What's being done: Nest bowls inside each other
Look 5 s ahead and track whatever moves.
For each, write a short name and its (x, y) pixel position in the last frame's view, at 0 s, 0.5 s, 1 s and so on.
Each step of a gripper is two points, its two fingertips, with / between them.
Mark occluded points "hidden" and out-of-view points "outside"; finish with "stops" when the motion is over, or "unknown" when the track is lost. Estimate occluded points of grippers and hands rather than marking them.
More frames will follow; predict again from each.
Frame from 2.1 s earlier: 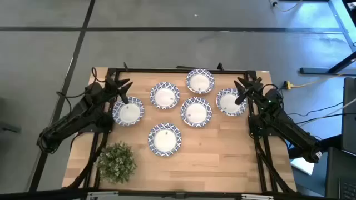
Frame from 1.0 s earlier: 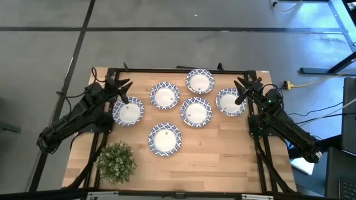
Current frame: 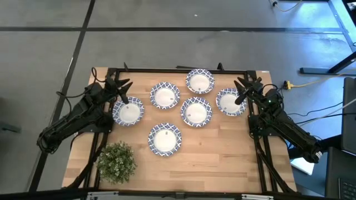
robot's right gripper: (235, 81)/(238, 78) (235, 80)/(238, 77) (232, 84)/(235, 81) (230, 88)/(232, 85) (236, 85)/(238, 82) (242, 90)/(245, 87) (242, 93)/(244, 90) (237, 94)/(239, 92) (239, 96)/(241, 93) (235, 94)/(237, 91) (225, 105)/(226, 102)

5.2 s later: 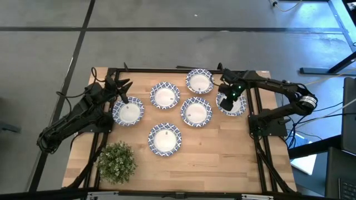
robot's right gripper: (223, 107)/(225, 105) (217, 106)/(219, 103) (220, 107)/(221, 104) (223, 106)/(225, 102) (223, 107)/(225, 101) (221, 109)/(225, 103) (223, 114)/(227, 106) (225, 116)/(229, 109) (225, 114)/(226, 112) (224, 113)/(225, 112) (221, 108)/(221, 107)

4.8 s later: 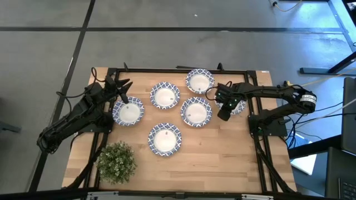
blue and white patterned bowl: (230, 101) (224, 91) (216, 81) (207, 80) (201, 81) stops
robot's right gripper: (224, 112)/(224, 111) (220, 101)/(221, 100) (213, 90)/(214, 89) (202, 90)/(202, 89) (198, 91)/(199, 89) (197, 100)/(198, 96) (203, 104)/(204, 100) (206, 105)/(207, 100) (206, 104)/(208, 98) (207, 106)/(210, 99) (206, 107)/(209, 101)

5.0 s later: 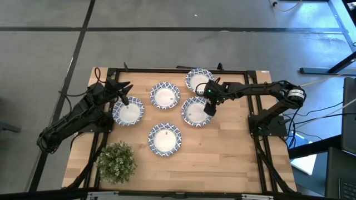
blue and white patterned bowl: (197, 111) (197, 111) (198, 112) (199, 113) (198, 112) (197, 111) (198, 103) (199, 85) (202, 78) (199, 82) (198, 82)
robot's right gripper: (206, 107)/(209, 101) (206, 107)/(209, 102) (207, 106)/(208, 103) (208, 106)/(209, 103) (208, 105)/(209, 104) (208, 105)/(208, 105) (205, 97)/(205, 97) (211, 78)/(211, 78) (213, 72)/(213, 72) (209, 76)/(210, 75) (207, 76)/(209, 73)

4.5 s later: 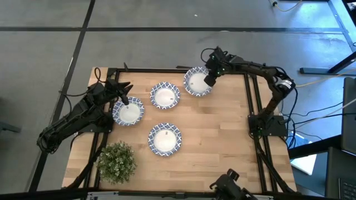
robot's left gripper: (131, 83)/(133, 85) (131, 83)/(133, 85) (131, 83)/(133, 85) (132, 84)/(134, 87) (132, 84)/(134, 86) (133, 84)/(135, 87) (138, 89)/(140, 92) (146, 86)/(147, 90) (156, 96)/(156, 100) (161, 101)/(161, 105) (160, 104)/(160, 109)
robot's right gripper: (209, 76)/(210, 75) (207, 76)/(209, 73) (196, 90)/(198, 86) (195, 94)/(196, 90) (206, 104)/(207, 99) (207, 101)/(208, 97) (209, 94)/(212, 90) (211, 95)/(214, 91) (218, 98)/(220, 94) stops

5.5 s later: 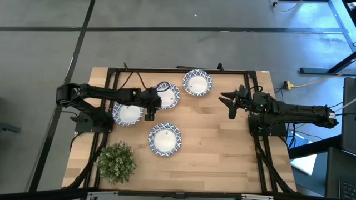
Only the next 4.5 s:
blue and white patterned bowl: (165, 96) (165, 95) (166, 94) (165, 94) (164, 94) (165, 92) (175, 87) (185, 83) (195, 82) (197, 82)
robot's left gripper: (159, 104)/(159, 109) (159, 104)/(159, 108) (159, 103)/(159, 107) (159, 103)/(159, 108) (159, 104)/(159, 107) (160, 105)/(160, 105) (169, 94)/(169, 94) (182, 91)/(182, 91) (196, 90)/(196, 90) (193, 89)/(193, 89)

